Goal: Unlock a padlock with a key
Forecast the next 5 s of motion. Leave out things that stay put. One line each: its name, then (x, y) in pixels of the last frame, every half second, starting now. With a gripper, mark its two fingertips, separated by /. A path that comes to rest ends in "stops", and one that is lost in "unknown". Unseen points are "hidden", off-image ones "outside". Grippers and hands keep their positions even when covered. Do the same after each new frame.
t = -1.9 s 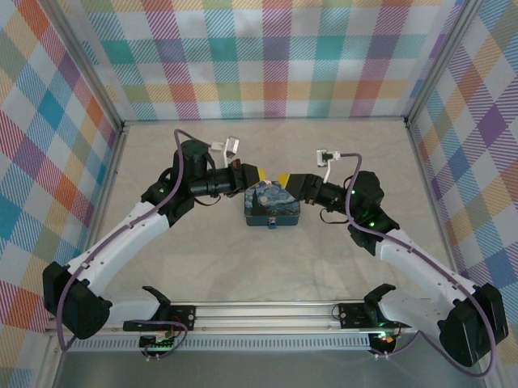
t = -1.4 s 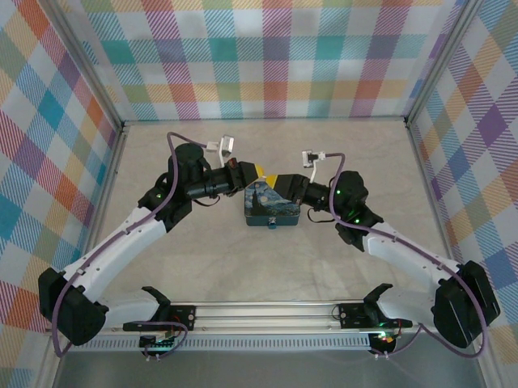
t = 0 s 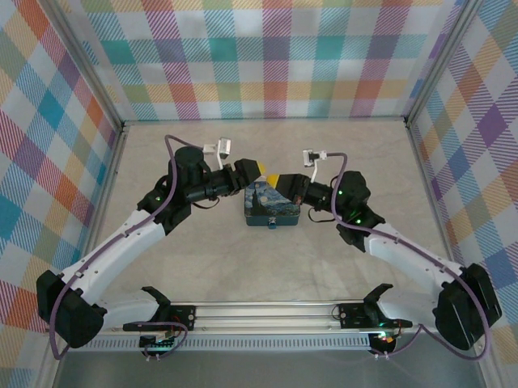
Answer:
blue Starry Night tin box: (272, 203) (272, 203) (272, 203) (277, 204) (281, 205) (281, 205) (281, 205) (282, 205) (288, 208) stops
small blue padlock: (272, 225) (272, 225) (272, 225) (272, 225) (272, 225) (272, 225) (272, 225) (273, 224) (278, 226) (281, 228) (282, 226)
robot's left gripper: (254, 174)/(263, 169) (223, 195)/(247, 189) (229, 194)/(253, 187) (255, 178)/(275, 173) (253, 180)/(275, 175) (249, 206)/(269, 213) (259, 222)/(279, 234) (268, 220)/(287, 233) (278, 225)/(291, 237) stops
robot's right gripper: (271, 174)/(271, 174) (304, 179)/(304, 179) (322, 194)/(322, 194) (325, 198)/(325, 198) (324, 188)/(325, 188) (321, 172)/(322, 172) (324, 177)/(325, 177) (320, 183)/(321, 183) (313, 183)/(313, 183) (313, 177)/(313, 177) (336, 188)/(336, 188)

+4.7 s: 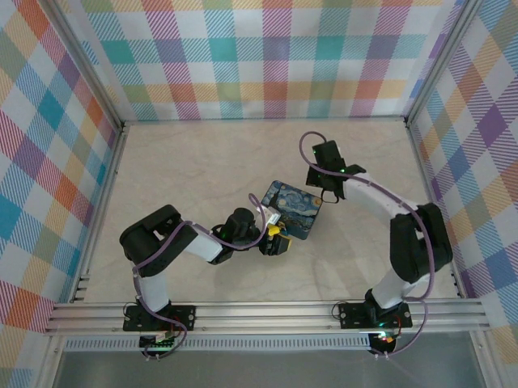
blue Starry Night tin box: (291, 210) (290, 207) (288, 204) (286, 201) (285, 197) (283, 193) (282, 192) (280, 192) (277, 192) stops
small blue padlock: (282, 228) (283, 225) (284, 224) (284, 222) (282, 218) (278, 211) (276, 209) (274, 208) (271, 207) stops
robot's left gripper: (280, 228)/(291, 239) (280, 226)/(292, 238) (285, 225)/(295, 236) (285, 222)/(295, 232) (282, 219)/(294, 228) (277, 210)/(292, 218) (279, 214)/(291, 221) (280, 212)/(292, 219) (271, 210)/(285, 214) (274, 215)/(285, 219) (270, 210)/(283, 212)
robot's right gripper: (321, 173)/(321, 173) (336, 201)/(336, 201) (326, 197)/(326, 197) (322, 196)/(322, 196) (321, 196)/(321, 196) (319, 196)/(320, 196) (317, 193)/(317, 193) (315, 192)/(315, 192) (311, 193)/(311, 193) stops

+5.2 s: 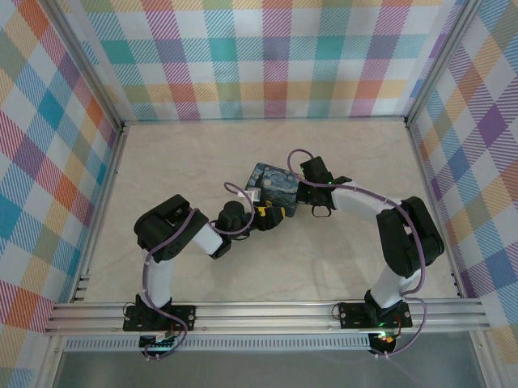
robot's left gripper: (271, 207)/(284, 209) (273, 208)/(282, 209) (272, 207)/(282, 207) (267, 210)/(275, 211) (271, 206)/(281, 207) (267, 209)/(275, 209) (263, 211)/(271, 211) (265, 210)/(269, 210) (267, 209)/(269, 209) (266, 211)/(267, 210) (267, 205)/(269, 205)
robot's right gripper: (307, 193)/(307, 193) (306, 191)/(306, 191) (302, 186)/(303, 186) (299, 188)/(299, 188) (298, 188)/(299, 188) (297, 188)/(297, 189) (297, 190)/(298, 190) (297, 190)/(298, 190) (299, 190)/(299, 190) (310, 191)/(310, 192) (314, 199)/(314, 199)

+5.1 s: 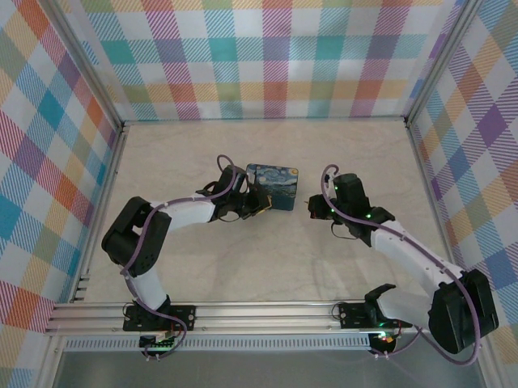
small silver key: (308, 203) (300, 195) (297, 184) (295, 189) (293, 198) (291, 197) (295, 189) (290, 203) (284, 204) (279, 200) (278, 200)
robot's left gripper: (267, 204)/(269, 204) (270, 203)/(271, 202) (272, 195)/(273, 194) stops
robot's right gripper: (312, 200)/(312, 200) (303, 196)/(303, 196) (300, 182)/(300, 182) (306, 191)/(306, 191) (301, 195)/(301, 195) (296, 200)/(296, 201) (302, 187)/(302, 187) (294, 204)/(294, 204) (287, 202)/(288, 203) (282, 199)/(282, 199) (282, 199)/(282, 199)

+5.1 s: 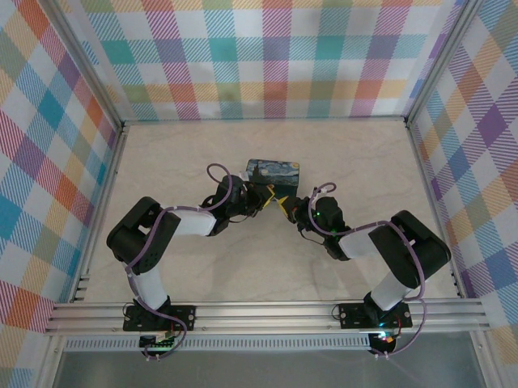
robot's right gripper: (282, 199)/(282, 199) (281, 202)/(281, 202) (281, 202)/(281, 202) (282, 201)/(282, 201) (282, 199)/(282, 200) (282, 199)/(282, 199) (280, 199)/(280, 199) (279, 197)/(279, 197) (278, 199)/(278, 199) (281, 199)/(281, 205) (286, 207)/(289, 211)

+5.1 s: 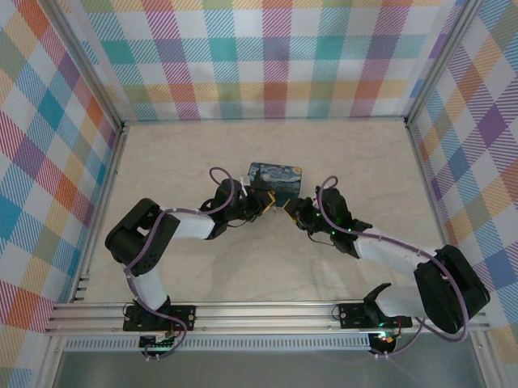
blue Starry Night tin box: (274, 185) (274, 187) (275, 188) (275, 188) (275, 189) (275, 189) (275, 189) (275, 191) (274, 194) (273, 197) (273, 200)
small silver key: (274, 208) (274, 208) (273, 208) (273, 208) hidden hidden hidden hidden (269, 224) (268, 226) (267, 229)
robot's left gripper: (273, 200)/(274, 199) (273, 201)/(274, 200) (273, 203)/(274, 202) (273, 204)/(274, 203) (274, 203)/(275, 202) (273, 203)/(274, 201) (271, 205)/(272, 203) (263, 212)/(270, 205) (247, 208)/(255, 199) (228, 201)/(241, 192) (238, 196)/(251, 188)
robot's right gripper: (286, 205)/(289, 209) (282, 213)/(291, 213) (279, 214)/(289, 212) (278, 215)/(288, 211) (273, 211)/(283, 206) (275, 208)/(276, 207) (274, 209)/(275, 209) (276, 220)/(277, 220) (278, 222)/(278, 222) (276, 226)/(276, 226) (275, 230)/(275, 230)

